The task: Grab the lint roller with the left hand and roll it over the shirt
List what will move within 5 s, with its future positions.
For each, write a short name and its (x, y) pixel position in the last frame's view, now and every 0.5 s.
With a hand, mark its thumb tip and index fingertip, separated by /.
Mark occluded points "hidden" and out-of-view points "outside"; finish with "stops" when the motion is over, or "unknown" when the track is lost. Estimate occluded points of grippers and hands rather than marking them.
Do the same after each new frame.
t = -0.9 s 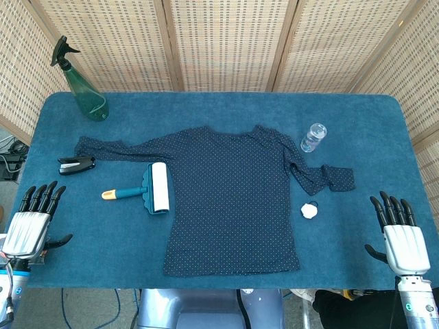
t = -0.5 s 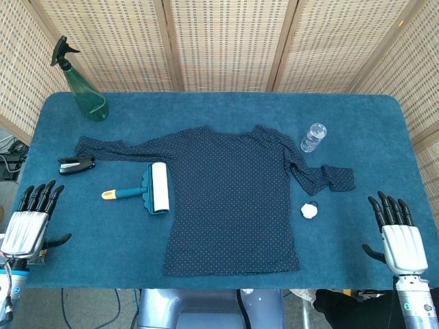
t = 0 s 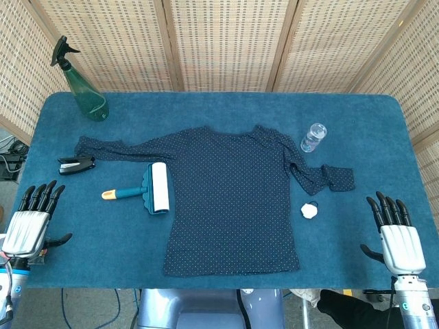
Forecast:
teal lint roller: (144, 190) (144, 190) (144, 190) (144, 190) (144, 190) (144, 190) (144, 189) (148, 184) (161, 180) (175, 183) (187, 186)
left robot hand: (71, 234)/(64, 186) (80, 222)/(73, 174) (96, 209)/(92, 178) (109, 196)/(108, 179) (118, 195)/(118, 181) (123, 197)/(123, 184) (128, 197)/(126, 187) (132, 192)/(129, 182) (143, 186)/(142, 175) (157, 188)/(157, 177) (172, 190)/(173, 180)
right robot hand: (361, 245)/(367, 197) (361, 244)/(368, 196) (363, 243)/(371, 195) (364, 242)/(372, 195) (364, 242)/(372, 195) (364, 242)/(372, 195) (364, 241)/(374, 194) (364, 241)/(375, 193) (369, 239)/(380, 192) (373, 238)/(385, 191) (372, 237)/(386, 191)

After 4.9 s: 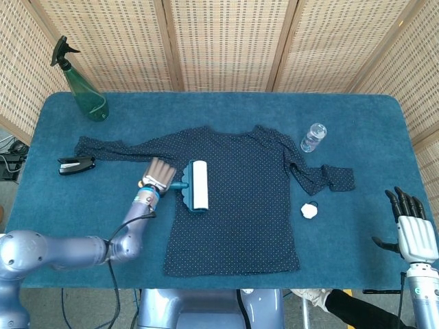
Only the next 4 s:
teal lint roller: (183, 186) (201, 187) (189, 187) (168, 185) (179, 185) (203, 186) (187, 186) (167, 184) (156, 181)
left robot hand: (168, 190)/(169, 180) (189, 191)/(190, 181) (177, 191)/(179, 180) (155, 189)/(157, 178) (165, 189)/(166, 179) (190, 191)/(192, 181) (174, 190)/(176, 179) (152, 188)/(153, 178) (139, 187)/(139, 177)
right robot hand: (372, 237)/(386, 191) (372, 237)/(386, 191) (370, 238)/(383, 192) (367, 240)/(378, 193) (367, 240)/(378, 193) (368, 240)/(379, 193) (365, 241)/(375, 194) (362, 243)/(370, 196) (358, 245)/(365, 197)

